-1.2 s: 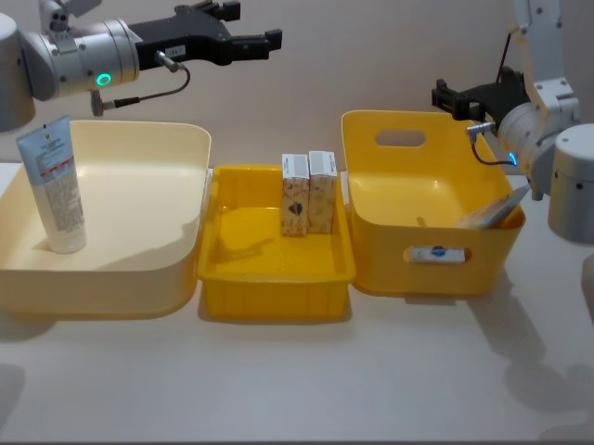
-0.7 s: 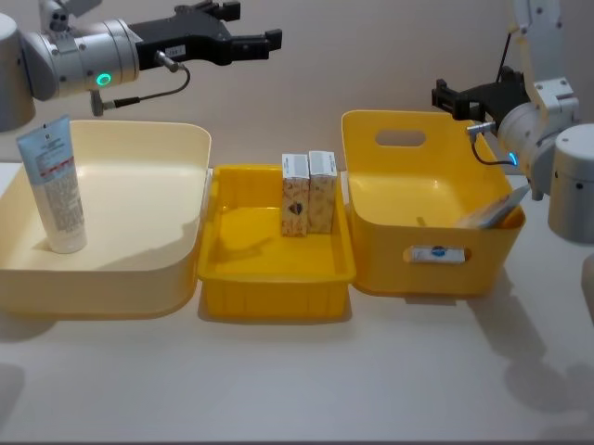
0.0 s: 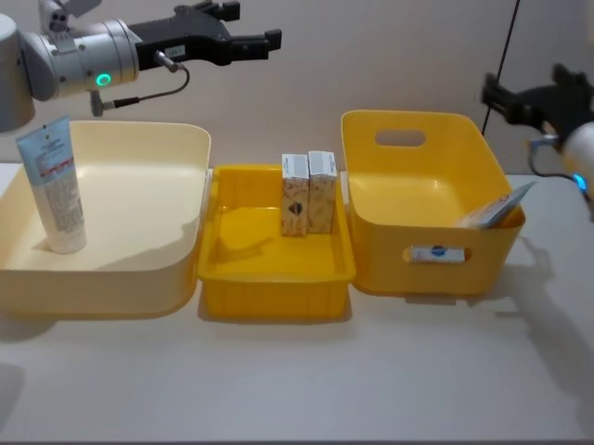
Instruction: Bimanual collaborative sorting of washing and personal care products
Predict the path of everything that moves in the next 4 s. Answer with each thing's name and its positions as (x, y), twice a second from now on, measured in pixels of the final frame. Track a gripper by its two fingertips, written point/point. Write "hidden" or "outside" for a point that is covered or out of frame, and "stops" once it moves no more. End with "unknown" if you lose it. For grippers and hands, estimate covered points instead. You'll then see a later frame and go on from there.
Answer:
light blue and white tube: (479, 221) (479, 221) (479, 221) (479, 221) (479, 221) (475, 222) (467, 225) stops
robot's left gripper: (237, 12)/(277, 40) (237, 11)/(277, 40) (237, 12)/(277, 40) (233, 28)/(274, 57) (220, 70)/(263, 100) (206, 103)/(252, 135) (190, 135)/(239, 167) (173, 164)/(226, 195) (154, 189)/(211, 220)
robot's right gripper: (493, 78)/(560, 67) outside outside outside (586, 177)/outside (478, 205)/(542, 192) (393, 238)/(453, 221) (379, 245)/(440, 227) (379, 244)/(440, 226)

